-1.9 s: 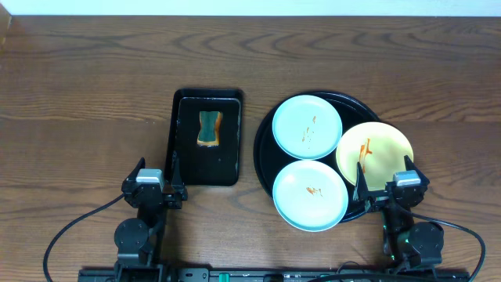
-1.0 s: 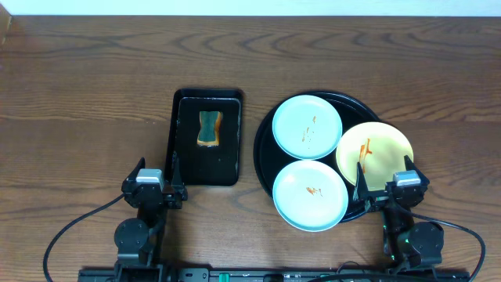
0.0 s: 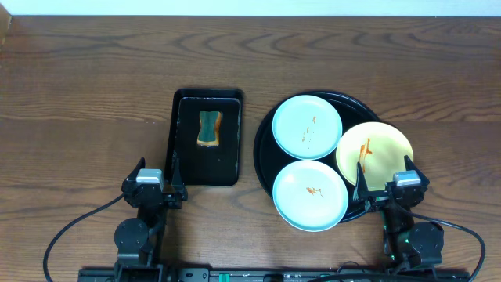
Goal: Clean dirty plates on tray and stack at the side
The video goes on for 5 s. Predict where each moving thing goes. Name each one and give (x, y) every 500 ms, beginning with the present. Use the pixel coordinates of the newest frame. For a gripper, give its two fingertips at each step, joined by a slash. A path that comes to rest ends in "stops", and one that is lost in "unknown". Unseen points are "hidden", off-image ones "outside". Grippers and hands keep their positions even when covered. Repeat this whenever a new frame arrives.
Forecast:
green and orange sponge: (209, 128) (209, 128) (209, 128) (209, 128) (209, 128) (209, 128) (209, 128) (209, 128) (208, 132) (210, 128) (211, 116)
robot's left gripper: (149, 153)/(183, 157) (150, 153)/(183, 157) (150, 153)/(183, 157) (150, 154)/(183, 157) (152, 144)/(184, 145) (157, 134)/(189, 133) (170, 107)/(201, 109) (206, 109)/(229, 112) (217, 119)/(218, 119) stops
robot's right gripper: (360, 164)/(403, 158) (360, 164)/(403, 158) (360, 164)/(404, 158) (364, 162)/(408, 158) (366, 159)/(408, 158) (347, 151)/(386, 149) (339, 174)/(367, 173) (335, 185)/(359, 189) (335, 184)/(359, 189) (338, 192)/(353, 195) (339, 203)/(347, 205)

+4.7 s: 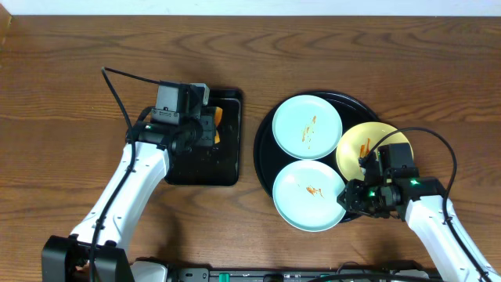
green and orange sponge: (211, 125) (211, 110) (210, 95) (210, 80) (218, 104) (226, 129) (234, 141) (243, 135) (289, 152) (322, 183) (314, 191)
black rectangular tray: (205, 137) (205, 137) (205, 137) (205, 137) (205, 137) (206, 138) (209, 138) (218, 139) stops
robot's left gripper: (217, 116)/(219, 116) (219, 116)/(221, 116) (216, 86)/(218, 86) (213, 70)/(215, 70) (212, 78)/(214, 78) (229, 124)/(230, 124) (254, 138)/(255, 138) (252, 128)/(254, 128) (297, 146)/(298, 146) (341, 180)/(342, 180) (324, 193)/(325, 193)
robot's right gripper: (339, 200)/(350, 203) (340, 204)/(344, 206) (341, 193)/(341, 193) stops

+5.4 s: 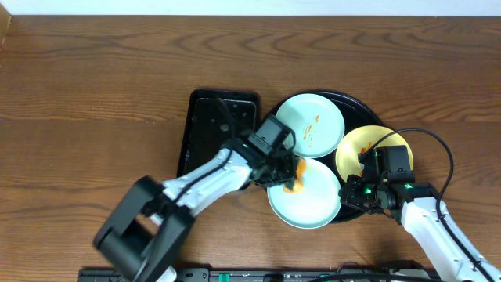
green and orange sponge: (294, 175) (254, 141) (220, 131) stops
light blue plate: (305, 193) (305, 193) (305, 193) (320, 188) (331, 187) (336, 186) (341, 186) (334, 184) (323, 178) (309, 173) (305, 192)
robot's left gripper: (306, 174)/(308, 173) (263, 135)/(264, 135) (228, 119)/(229, 119) stops
robot's right gripper: (341, 193)/(341, 193) (339, 192)/(342, 193) (338, 192)/(338, 192) (350, 157)/(350, 157) (349, 179)/(361, 180) (351, 206)/(364, 211) (350, 211)/(365, 218) (354, 212)/(368, 220) (353, 202)/(353, 202) (338, 183)/(338, 183) (332, 218)/(332, 218)

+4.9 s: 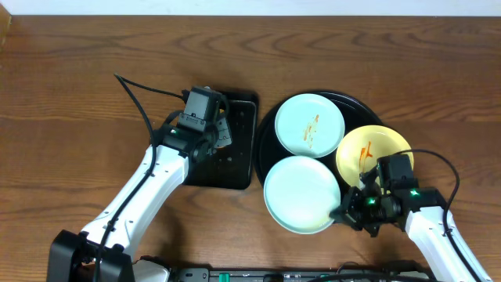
light blue plate: (302, 195) (315, 181) (325, 139) (313, 139) (312, 139) (319, 139) (366, 113) (427, 114) (452, 134) (449, 146) (449, 146)
robot's right gripper: (331, 216)/(331, 216) (346, 196)/(346, 196) (363, 142)/(363, 142) (345, 131)/(345, 131) (336, 121)/(336, 121) (338, 117)/(338, 117) (375, 108)/(375, 108) (476, 135)/(476, 135) (475, 140)/(483, 153) (410, 152)/(424, 166) (402, 172)/(402, 172)

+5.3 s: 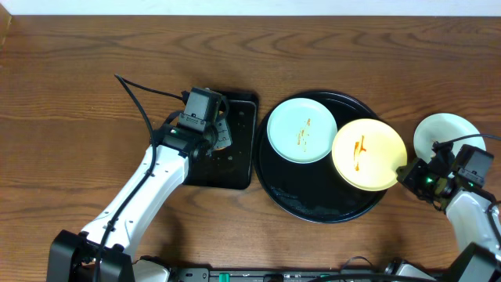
green and orange sponge: (220, 133) (240, 134) (299, 161) (331, 182) (321, 173) (302, 162) (260, 139) (223, 116) (218, 115) stops
yellow plate: (369, 155) (339, 168) (323, 185) (323, 185) (324, 184) (324, 182) (333, 164) (349, 140) (374, 131) (422, 125) (446, 139)
robot's left gripper: (226, 122)/(227, 122) (245, 119)/(246, 119) (309, 159)/(311, 160) (343, 189)/(344, 189) (325, 175)/(326, 176) (327, 156)/(328, 157) (270, 128)/(271, 128) (224, 107)/(226, 107) stops
robot's right gripper: (399, 170)/(399, 170) (366, 183)/(366, 183) (357, 192)/(357, 192) (357, 192)/(357, 192) (357, 193)/(357, 193) (357, 194)/(357, 194) (360, 182)/(360, 182) (388, 140)/(388, 140) (399, 130)/(399, 130) (473, 143)/(473, 143) (463, 133)/(473, 144)

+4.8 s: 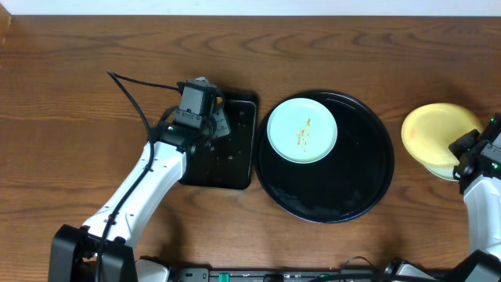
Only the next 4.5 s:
green and orange sponge: (218, 115) (219, 112) (255, 109) (287, 126) (301, 141) (297, 143) (307, 132) (297, 136) (278, 134) (230, 120)
light blue plate: (302, 131) (302, 131) (302, 131) (299, 137) (296, 142) (296, 144) (296, 144) (296, 145) (296, 146) (317, 133)
yellow plate: (443, 136) (450, 145) stops
robot's left gripper: (224, 108)/(226, 107) (225, 105)/(226, 105) (262, 100)/(264, 101) (296, 118)/(297, 119) (322, 140)/(323, 141) (308, 140)/(309, 140) (314, 121)/(316, 121) (310, 133)/(311, 133) (285, 132)/(286, 132) (231, 107)/(233, 107)
robot's right gripper: (473, 144)/(481, 153) (405, 115)/(417, 122) (331, 130)/(343, 132) (328, 138)/(329, 139) (327, 144)/(327, 144) (327, 145)/(327, 145) (327, 146)/(327, 146) (326, 146)/(326, 146) (326, 146)/(326, 146) (351, 128)/(351, 128)

